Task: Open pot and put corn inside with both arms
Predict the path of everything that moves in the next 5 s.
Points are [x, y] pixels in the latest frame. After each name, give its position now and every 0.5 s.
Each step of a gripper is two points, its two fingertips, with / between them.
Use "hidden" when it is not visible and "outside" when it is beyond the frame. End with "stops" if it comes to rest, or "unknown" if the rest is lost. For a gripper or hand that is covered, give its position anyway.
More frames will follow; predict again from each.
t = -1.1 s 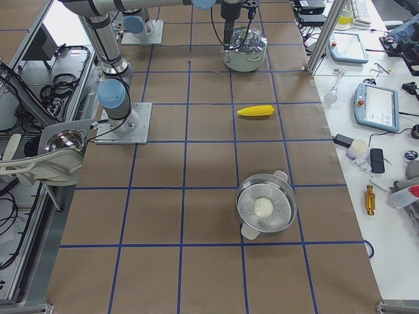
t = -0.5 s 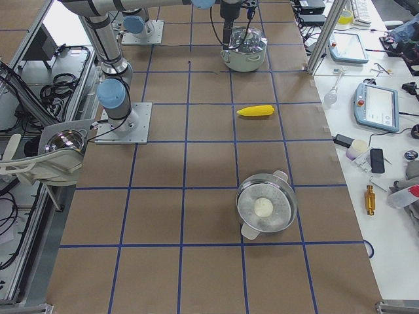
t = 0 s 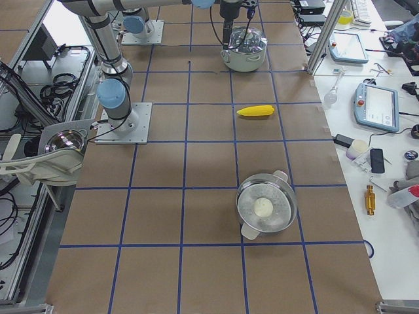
yellow corn cob: [256, 111] [256, 111] [256, 111] [256, 111] [256, 111] [256, 111] [256, 111] [256, 111] [256, 111] [257, 95] [258, 74]
glass pot lid: [245, 39] [245, 39] [245, 39] [245, 39] [245, 39] [245, 39] [245, 39] [245, 39] [247, 31] hidden hidden
right gripper: [225, 50]/[225, 46] [226, 50]/[226, 47] [227, 50]/[227, 47] [231, 57]/[231, 53] [235, 66]/[235, 61] [244, 83]/[244, 77] [252, 100]/[252, 94] [256, 112]/[255, 105] [258, 116]/[257, 109] [258, 101]/[257, 94] [258, 80]/[258, 74]

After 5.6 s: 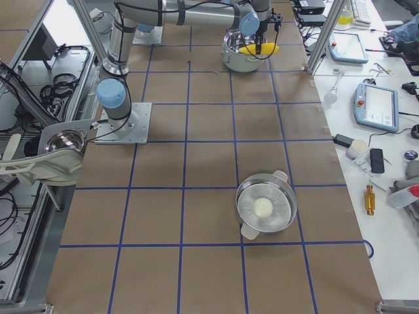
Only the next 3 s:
yellow corn cob: [259, 49] [250, 45] [242, 42] [245, 48] stops
right gripper: [258, 54]/[258, 49] [249, 50]/[249, 45] [241, 46]/[241, 41] [240, 48]/[240, 42] [242, 50]/[242, 44] [243, 52]/[243, 46] [244, 54]/[244, 48]

